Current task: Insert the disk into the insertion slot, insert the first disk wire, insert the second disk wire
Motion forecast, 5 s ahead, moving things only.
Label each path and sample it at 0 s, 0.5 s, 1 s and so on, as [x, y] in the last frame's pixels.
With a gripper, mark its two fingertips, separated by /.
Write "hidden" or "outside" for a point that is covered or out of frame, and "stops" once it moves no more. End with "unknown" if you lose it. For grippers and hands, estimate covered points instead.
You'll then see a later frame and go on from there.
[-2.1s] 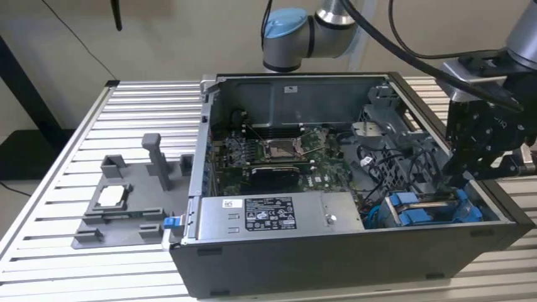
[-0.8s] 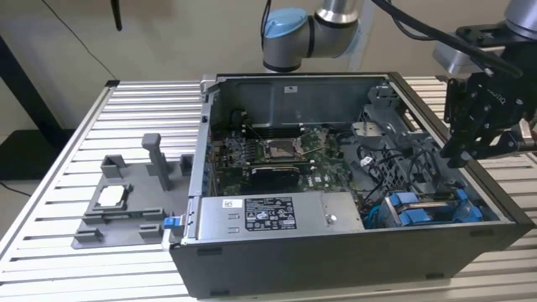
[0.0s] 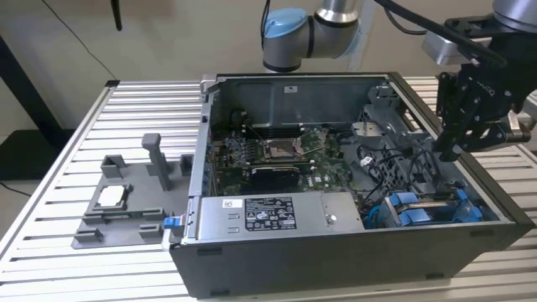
gripper: [440, 151]/[446, 160] [430, 150]/[436, 158] [420, 148]/[426, 157] [411, 147]/[417, 156] [410, 146]/[415, 154] [410, 144]/[415, 153] [406, 144]/[411, 153] [403, 144]/[408, 153] [403, 144]/[409, 153] [402, 147]/[408, 156] [395, 147]/[401, 155]

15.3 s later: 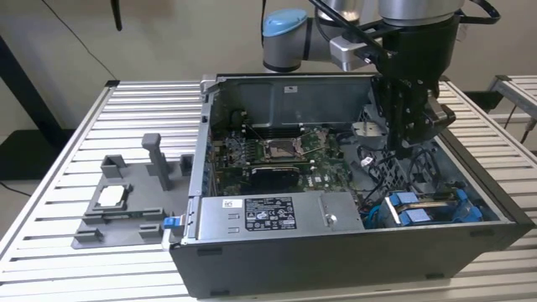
black disk cable with white tag: [378, 165] [379, 165] [380, 165] [382, 166] [384, 166] [387, 167] stops
gripper: [394, 149]/[401, 157] [396, 151]/[399, 155] [398, 152]/[400, 154] [402, 154]/[404, 156] [408, 157]/[411, 160] [414, 161]/[417, 164] [421, 167]/[424, 170] [425, 172]/[427, 175] [420, 165]/[422, 168] stops

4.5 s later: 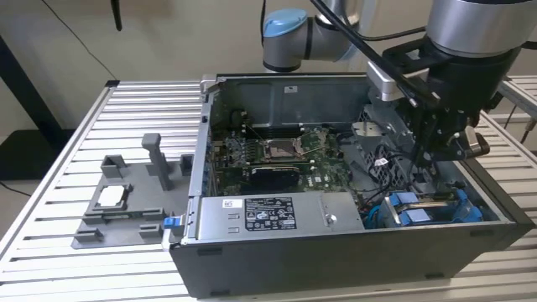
gripper: [417, 160]/[420, 163] [419, 164]/[421, 167] [421, 167]/[423, 170] [426, 171]/[429, 175] [432, 177]/[434, 180] [432, 176]/[435, 179] [433, 177]/[435, 181] [431, 180]/[434, 184] stops

